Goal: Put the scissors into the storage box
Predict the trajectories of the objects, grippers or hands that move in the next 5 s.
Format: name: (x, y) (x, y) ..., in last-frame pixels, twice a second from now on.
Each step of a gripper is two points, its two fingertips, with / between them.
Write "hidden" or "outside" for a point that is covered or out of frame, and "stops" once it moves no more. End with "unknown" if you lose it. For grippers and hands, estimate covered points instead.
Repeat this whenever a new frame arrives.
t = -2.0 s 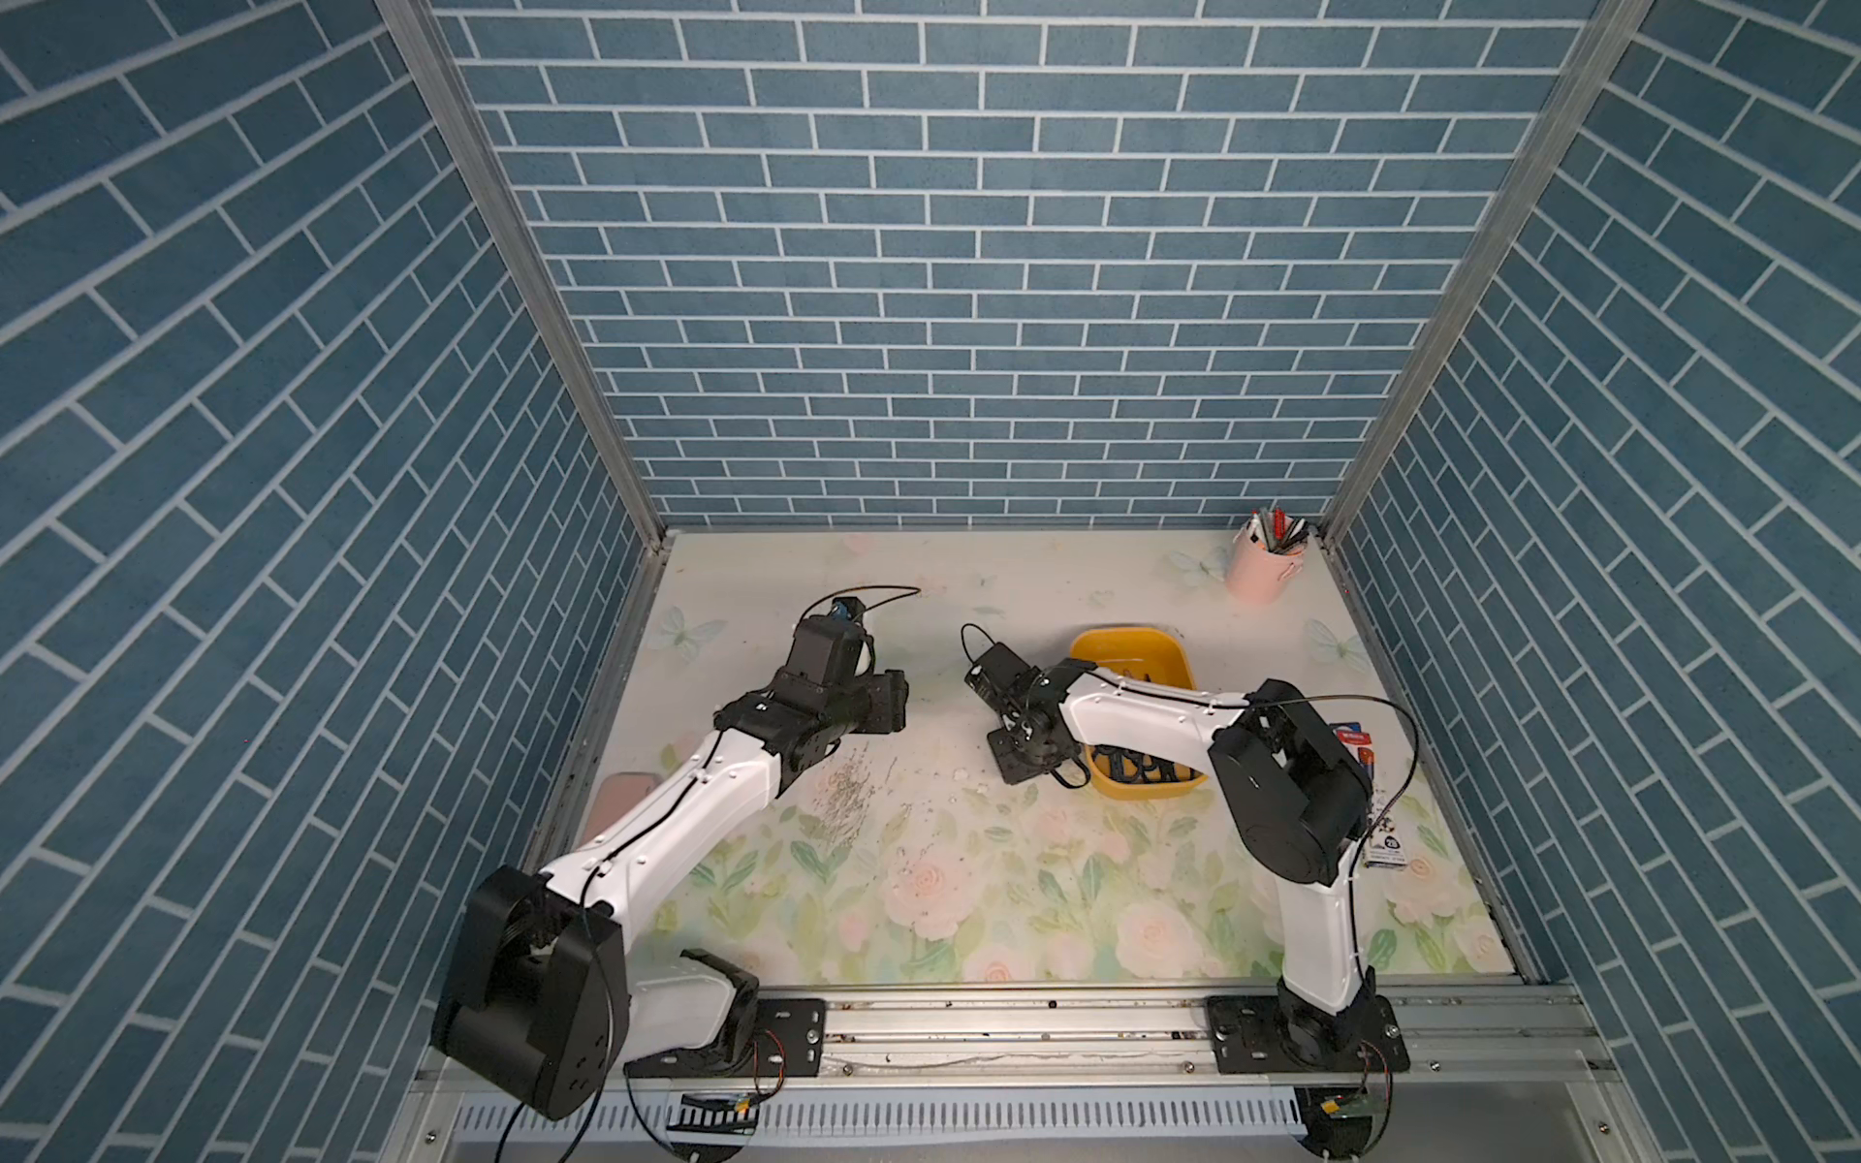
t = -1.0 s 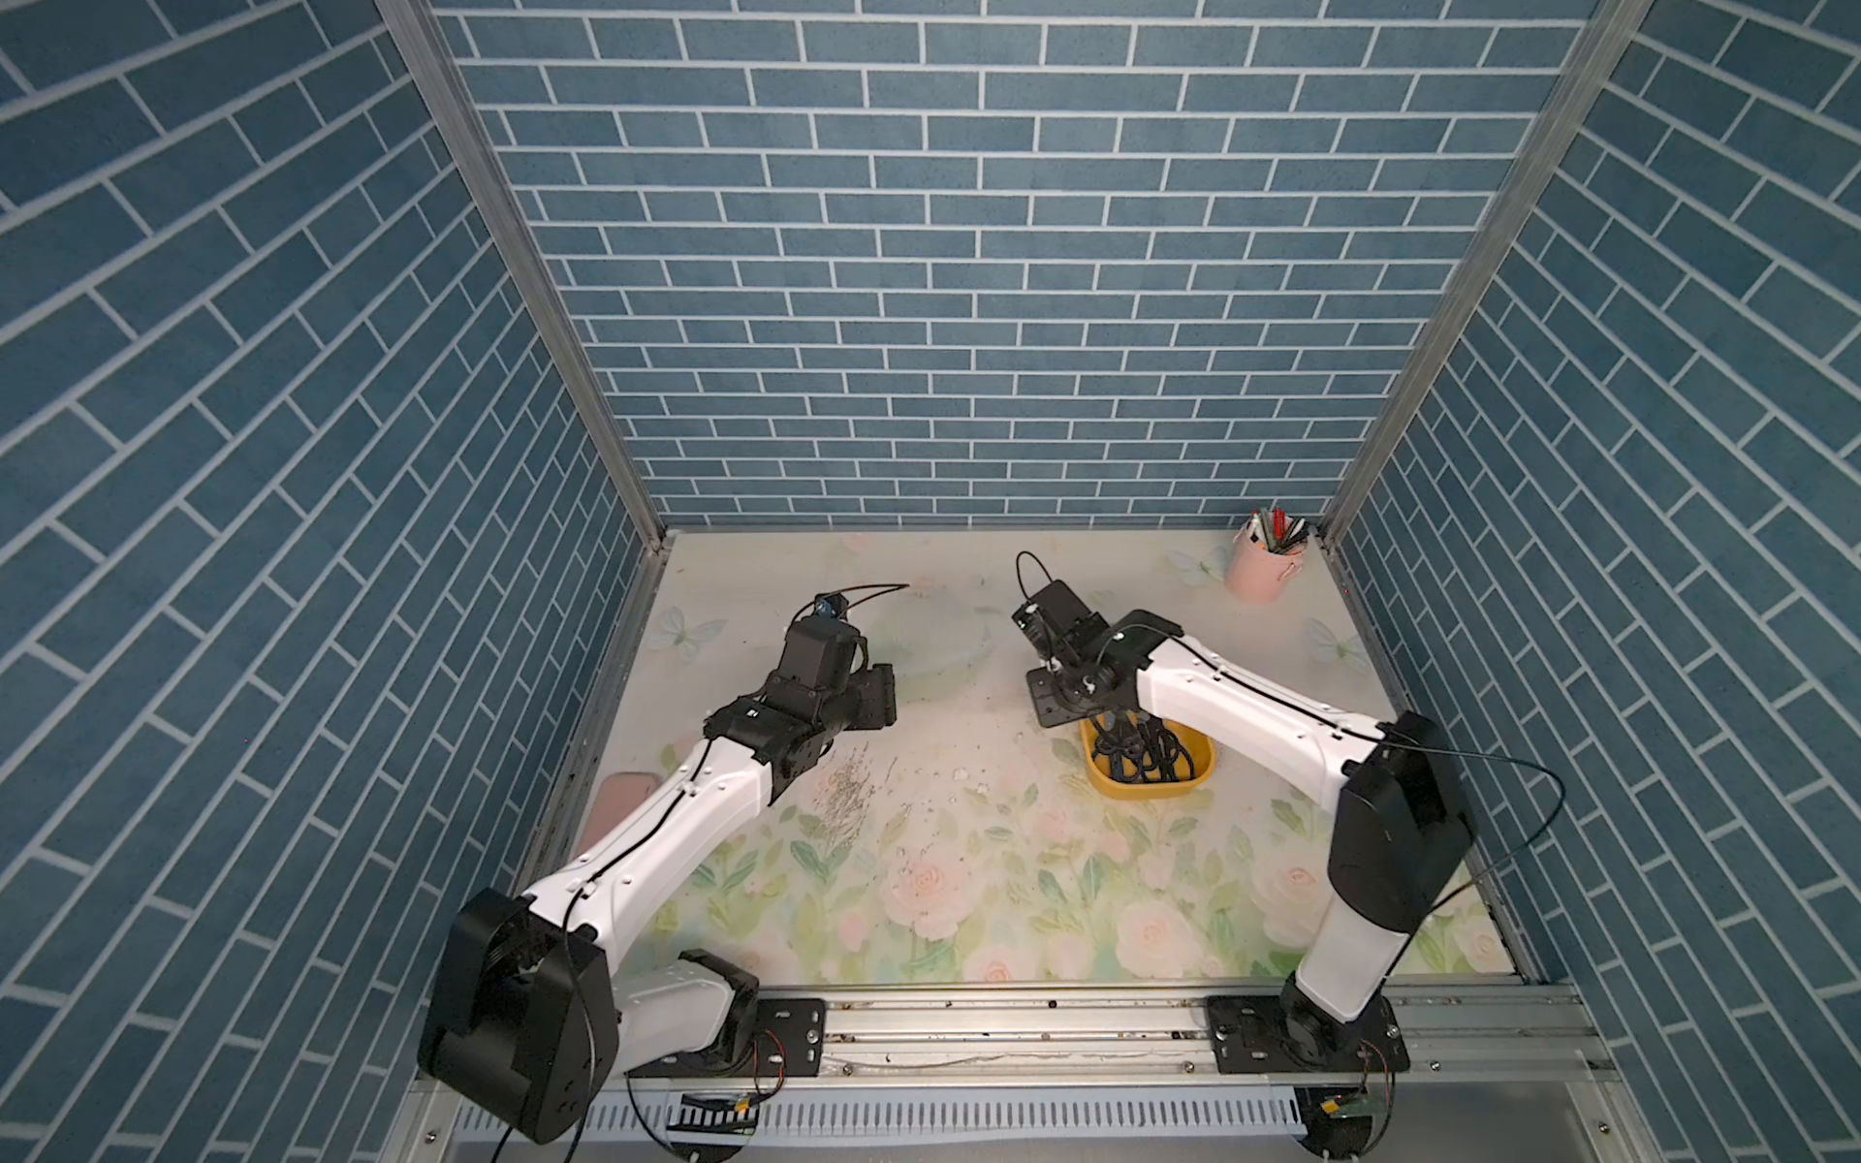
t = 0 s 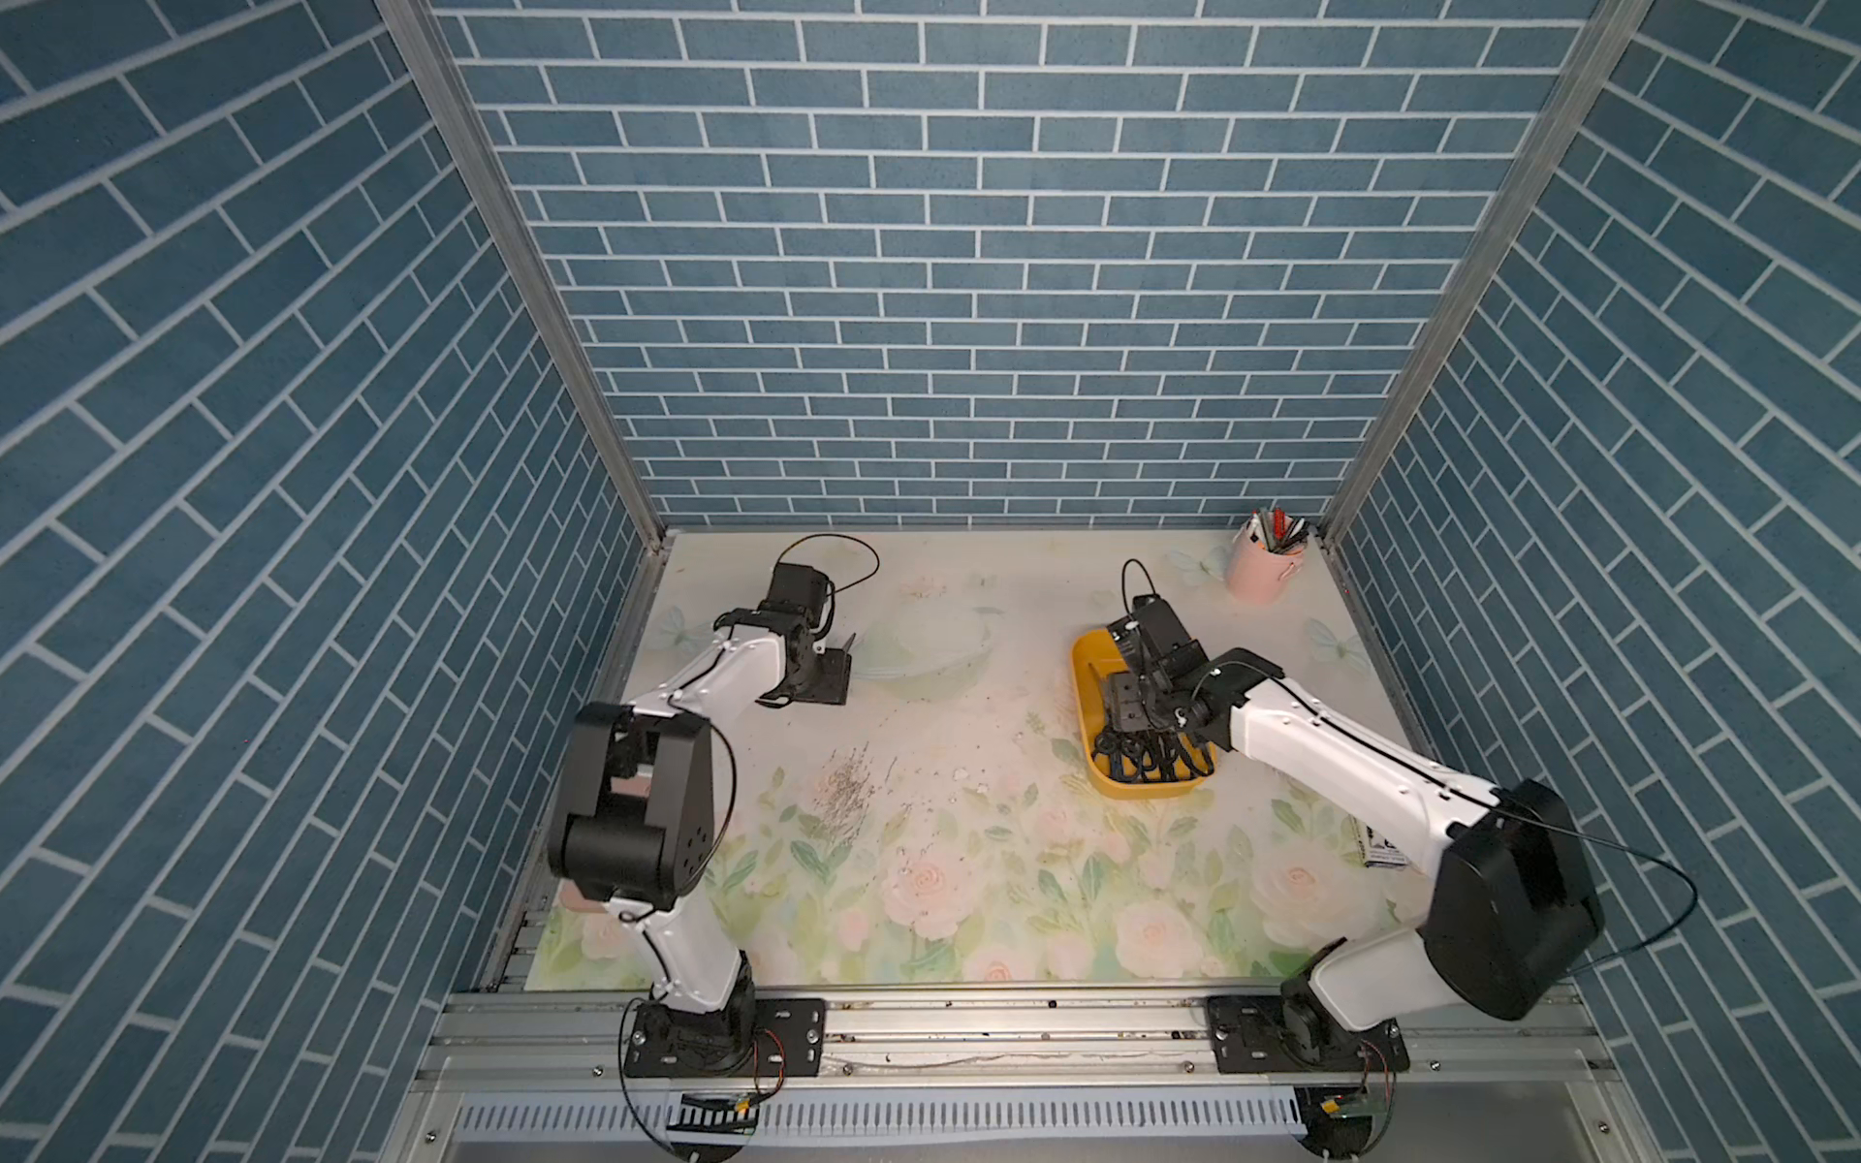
robot's left gripper: (792, 685)/(839, 689) (801, 667)/(838, 675) (812, 678)/(837, 683) (822, 672)/(837, 675) stops

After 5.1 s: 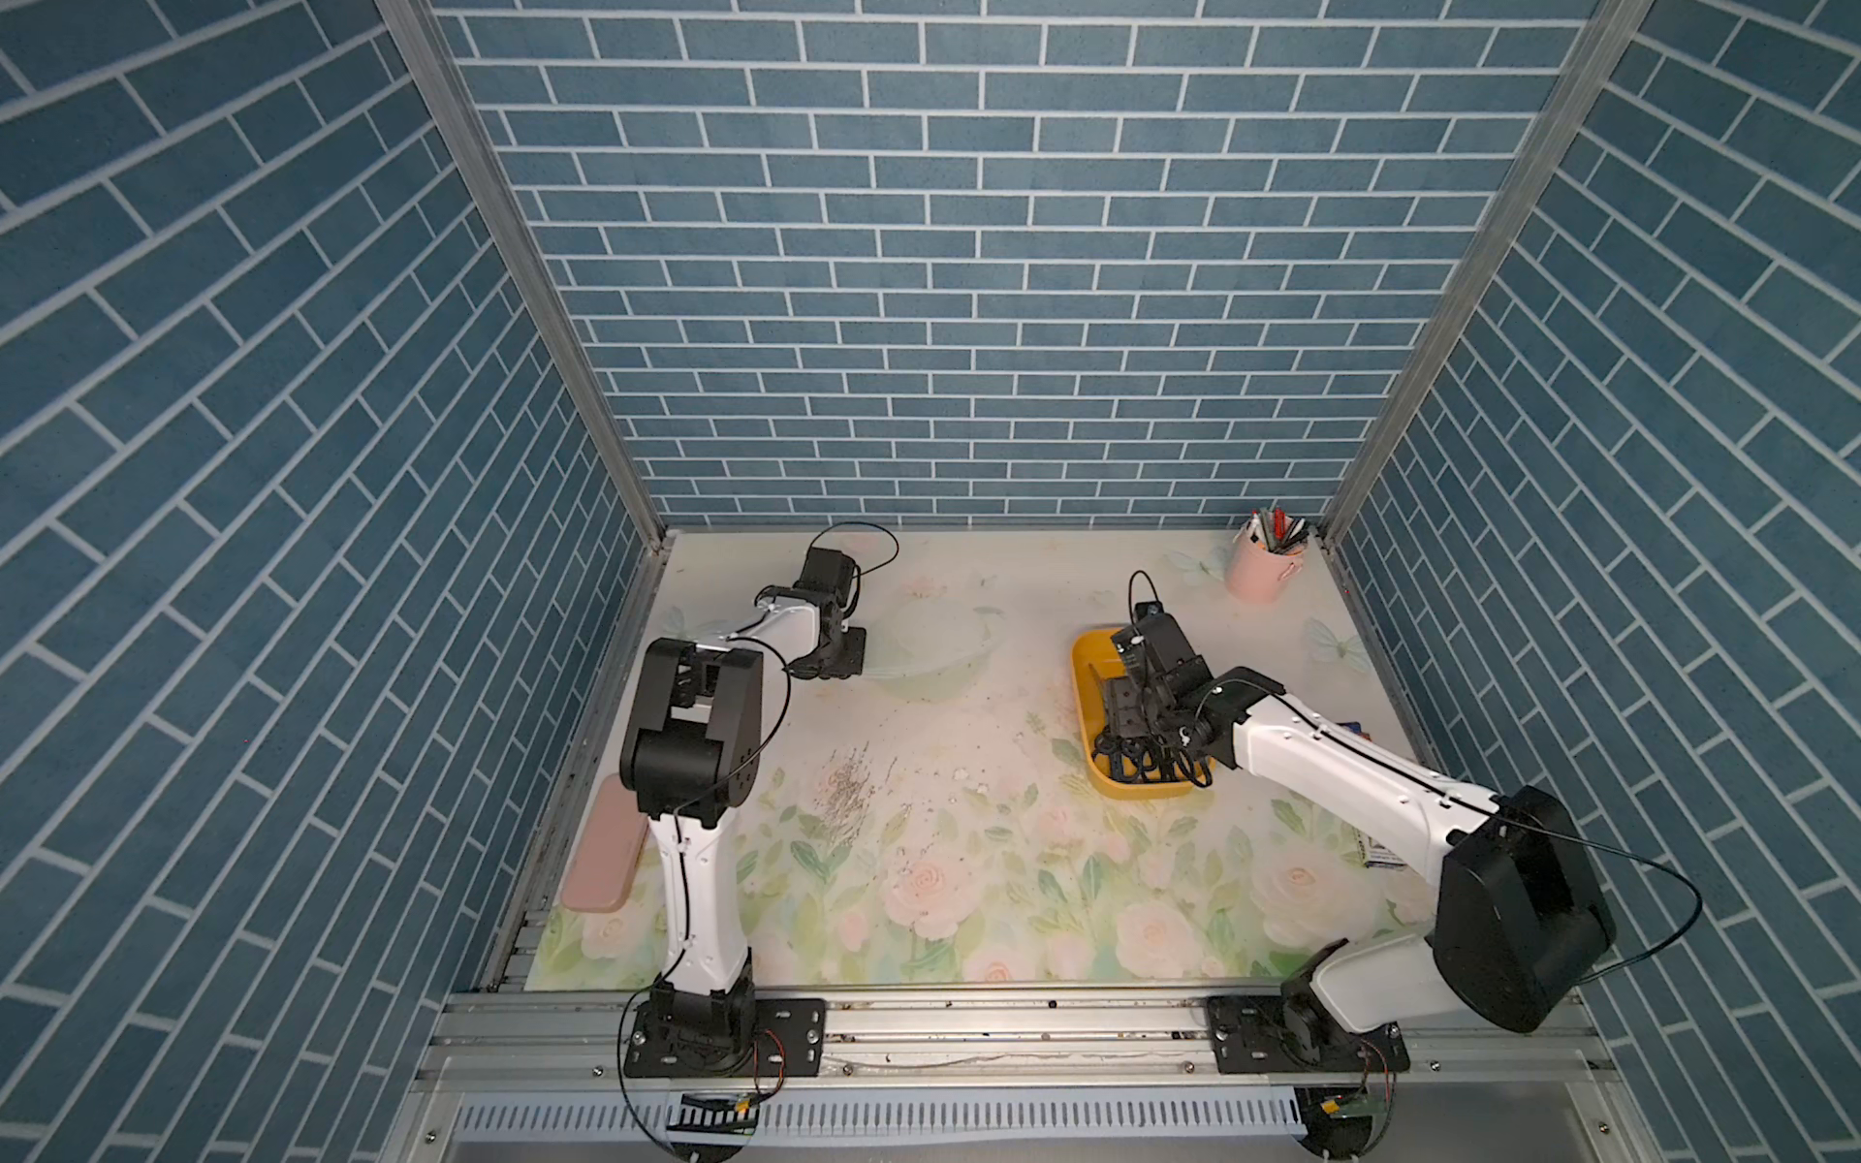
small black-handled scissors: hidden hidden hidden hidden (945, 875) (942, 873) (928, 864) (928, 864) (930, 864) (934, 848) (943, 810)
robot's left gripper: (832, 665)/(839, 666) (825, 673)/(844, 673) (875, 743)/(895, 745) (921, 884)/(947, 888) (931, 797)/(957, 795) (823, 786)/(849, 777) (809, 771)/(835, 760) (799, 768)/(830, 754) (779, 768)/(812, 750) stops
robot's right gripper: (1119, 698)/(1169, 693) (1118, 699)/(1169, 694) (1121, 698)/(1172, 692) (1124, 695)/(1175, 688) (1105, 712)/(1146, 705) (991, 895)/(1005, 884) (937, 817)/(951, 806) (930, 806)/(951, 791) (912, 866)/(943, 845) (918, 882)/(944, 865) (930, 831)/(952, 816)

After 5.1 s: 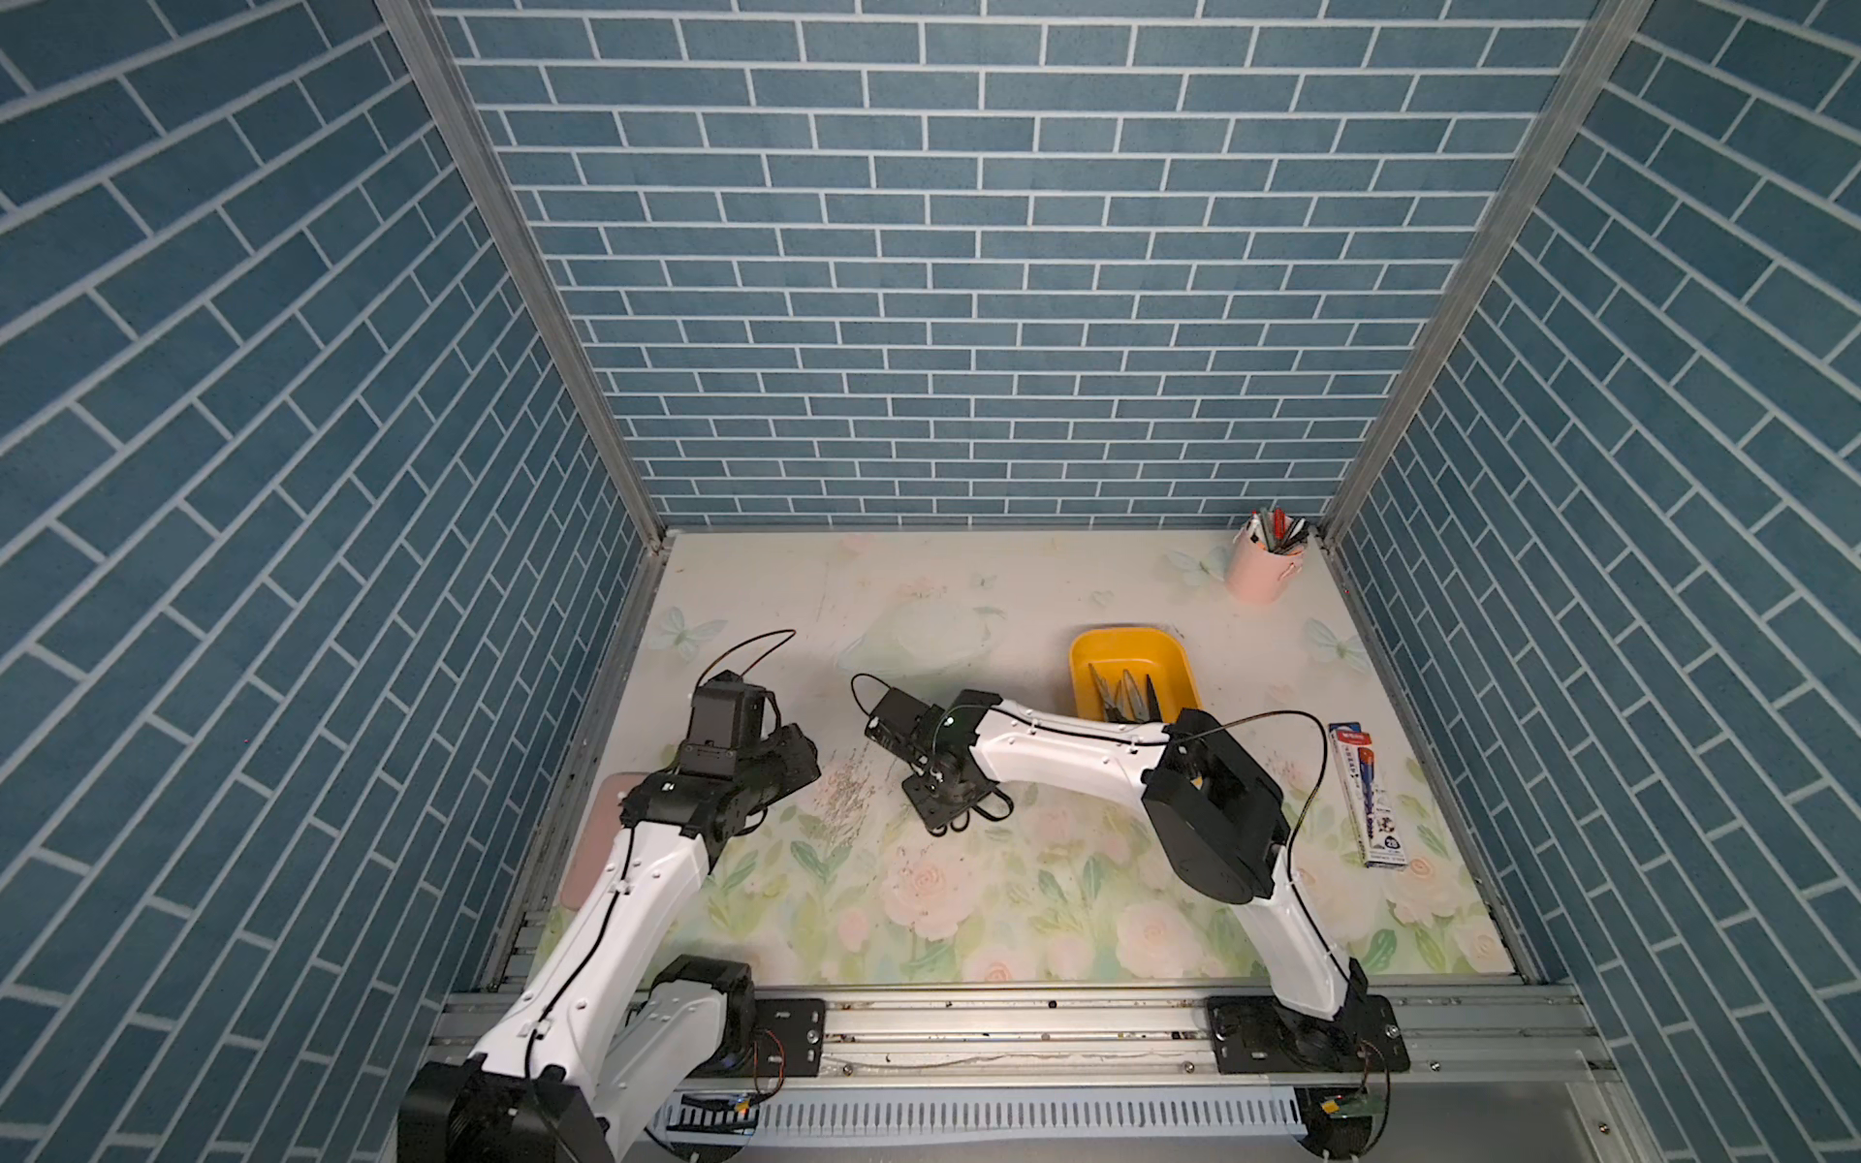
small black-handled scissors: (945, 802) (958, 764) (960, 762) (960, 762) (960, 762) (960, 762) (965, 746) (978, 723) (1079, 726) (1144, 733) (1146, 739)
robot's left gripper: (782, 766)/(815, 748) (782, 763)/(815, 745) (783, 762)/(817, 745) (782, 765)/(823, 745) (779, 767)/(828, 742) (779, 767)/(828, 742) (779, 767)/(829, 742) (781, 766)/(832, 741) (868, 711)/(926, 707) (923, 662)/(992, 688) (670, 727)/(751, 695)
robot's right gripper: (937, 808)/(958, 793) (935, 765)/(958, 745) (959, 761)/(983, 749) (952, 788)/(979, 775) (951, 782)/(969, 774) (953, 781)/(965, 776) (967, 767)/(979, 762) (974, 737)/(986, 732) (1056, 681)/(1070, 677) (1145, 738)/(1159, 736) (1137, 674)/(1210, 663)

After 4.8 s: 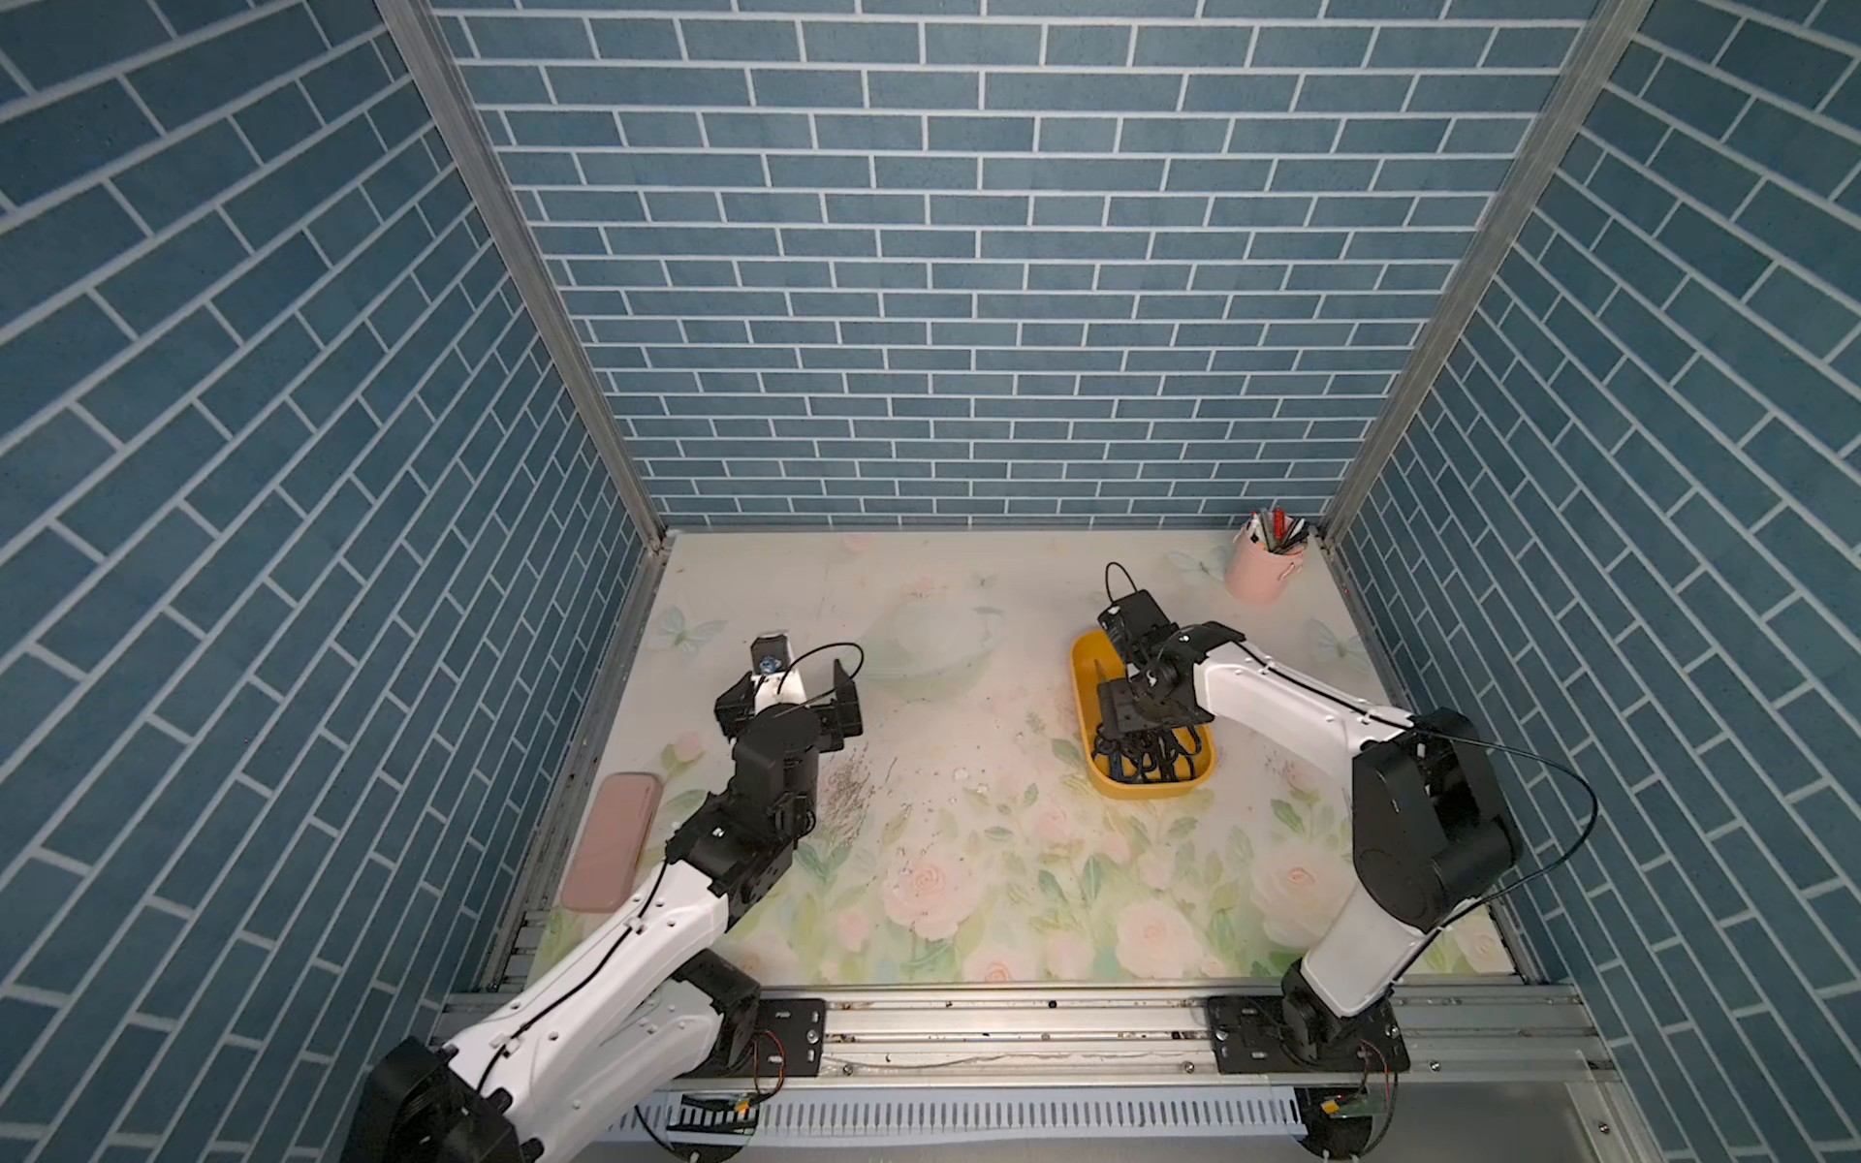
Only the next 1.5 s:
robot's left gripper: (753, 675)/(837, 665) (638, 754)/(716, 716) (678, 711)/(756, 693) (712, 677)/(787, 670)
robot's right gripper: (1117, 718)/(1178, 708) (1235, 675)/(1316, 678) (1243, 700)/(1318, 707) (1230, 675)/(1304, 679)

